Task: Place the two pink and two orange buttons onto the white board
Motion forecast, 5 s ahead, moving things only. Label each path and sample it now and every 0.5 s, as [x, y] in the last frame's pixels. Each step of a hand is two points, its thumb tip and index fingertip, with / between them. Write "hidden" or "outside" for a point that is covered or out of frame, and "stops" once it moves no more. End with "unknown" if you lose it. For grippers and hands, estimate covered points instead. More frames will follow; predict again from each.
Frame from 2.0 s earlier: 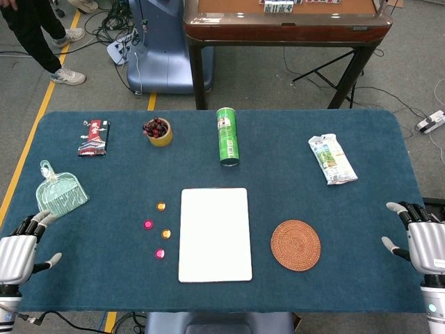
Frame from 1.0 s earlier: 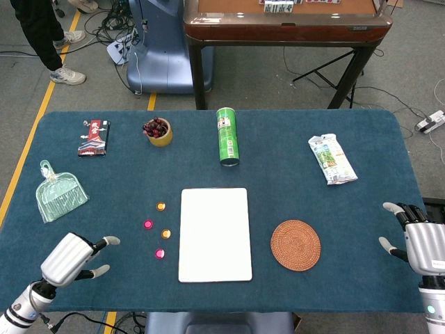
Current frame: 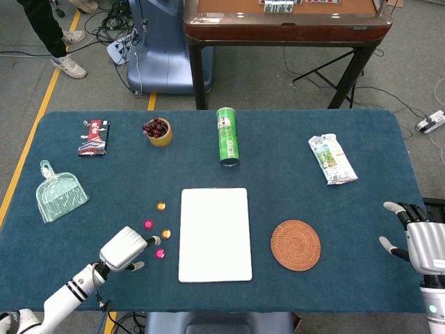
pink button: [160, 254] [160, 254] [160, 254] [160, 254] [160, 254] [160, 254] [160, 254] [161, 255] [177, 250] [191, 250] [195, 250]
left robot hand: [143, 264]/[159, 243] [149, 262]/[164, 242] [152, 261]/[165, 243] [153, 260]/[164, 244] [155, 259]/[165, 246] [155, 259]/[164, 247] [156, 259]/[163, 248] [157, 259]/[165, 249] [173, 254]/[180, 245] [186, 253]/[195, 242] [175, 243]/[187, 227]
human hand: outside outside outside outside outside [44, 54]/[38, 54] [53, 80]/[48, 81] [51, 81]/[46, 83] [43, 89]/[38, 90] [46, 90]/[41, 92] [47, 90]/[42, 92]

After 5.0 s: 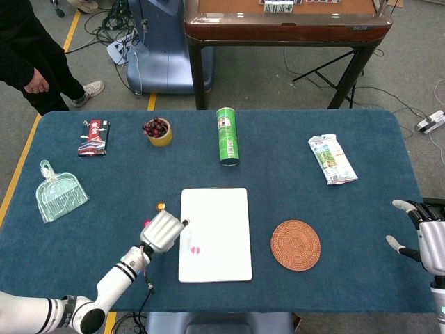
pink button: [148, 224] hidden hidden [148, 224] [148, 224] [148, 224] [148, 224] [148, 224] [166, 230] [188, 235] hidden
left robot hand: [175, 243]/[187, 227] [153, 235]/[165, 216] [148, 233]/[159, 216] [148, 232]/[157, 215] [147, 232]/[155, 216] [147, 231]/[153, 217] [147, 230]/[152, 218] [147, 229]/[152, 221] [163, 235]/[170, 224] [186, 239]/[193, 229] [189, 239]/[197, 229]

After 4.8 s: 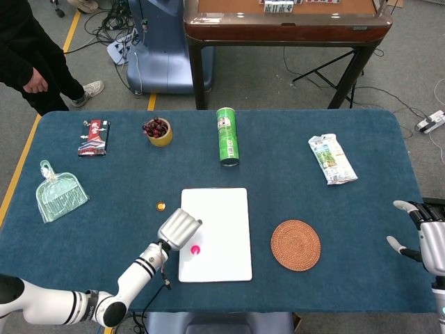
orange button: hidden hidden hidden [166, 234] hidden [166, 234] [166, 234] [166, 234] [166, 234] [168, 234] [180, 234]
left robot hand: [189, 239]/[197, 229] [189, 240]/[199, 228] [179, 240]/[190, 225] [167, 240]/[177, 224] [167, 242]/[177, 227] [165, 241]/[174, 226] [165, 241]/[173, 228] [164, 240]/[172, 228] [164, 239]/[170, 228] [166, 238]/[172, 228] [177, 239]/[185, 228]

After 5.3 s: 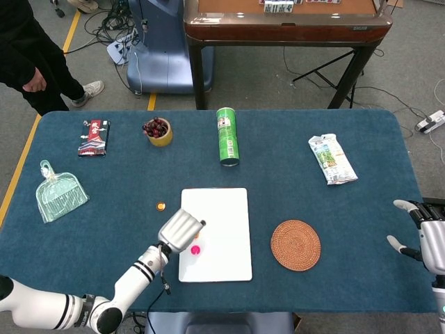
orange button: [195, 235] hidden hidden [223, 247] stops
left robot hand: [191, 239]/[200, 229] [213, 250]/[221, 240] [220, 253]/[230, 241] [211, 245]/[225, 227] [174, 219]/[186, 203] [160, 213]/[170, 195] [160, 214]/[167, 196] [160, 214]/[166, 196] [160, 213]/[166, 197] stops
right robot hand: [388, 237]/[394, 202] [395, 235]/[403, 201] [401, 235]/[411, 200] [400, 235]/[410, 200] [395, 235]/[404, 200] stops
human hand: [45, 88]/[40, 90] [48, 85]/[43, 87] [50, 80]/[45, 82] [50, 82]/[44, 83] [51, 82]/[45, 83] [50, 81]/[45, 83] [50, 81]/[45, 83] [53, 79]/[47, 81] [57, 75]/[52, 77] [53, 54]/[48, 54] outside

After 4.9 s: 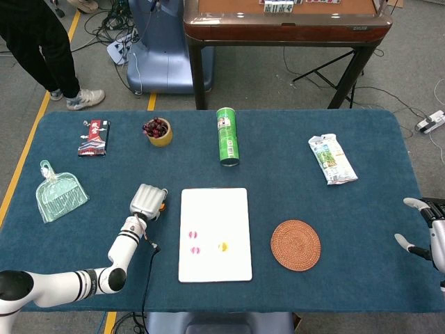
orange button: [161, 206] [161, 206] [161, 207] [162, 207] [172, 211] [193, 218] [207, 221] hidden hidden [220, 230] [220, 230]
left robot hand: [159, 212]/[164, 200] [159, 212]/[163, 200] [159, 212]/[163, 201] [159, 212]/[164, 202] [169, 216]/[175, 206] [189, 223]/[196, 212] [203, 226]/[211, 215] [213, 231]/[221, 221] [216, 234]/[224, 224] [214, 234]/[224, 220] [204, 230]/[216, 209]

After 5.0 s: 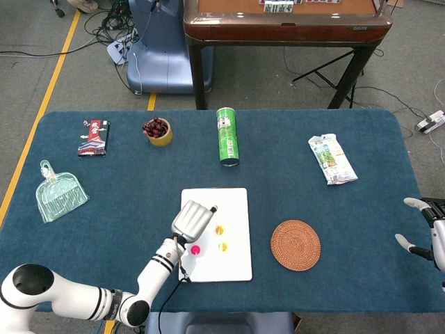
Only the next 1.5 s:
left robot hand: [204, 230]/[216, 209] [157, 214]/[168, 193] [93, 216]/[99, 193] [64, 233]/[66, 210]
right robot hand: [396, 235]/[404, 200] [387, 236]/[393, 202] [379, 236]/[382, 202] [377, 236]/[380, 202]

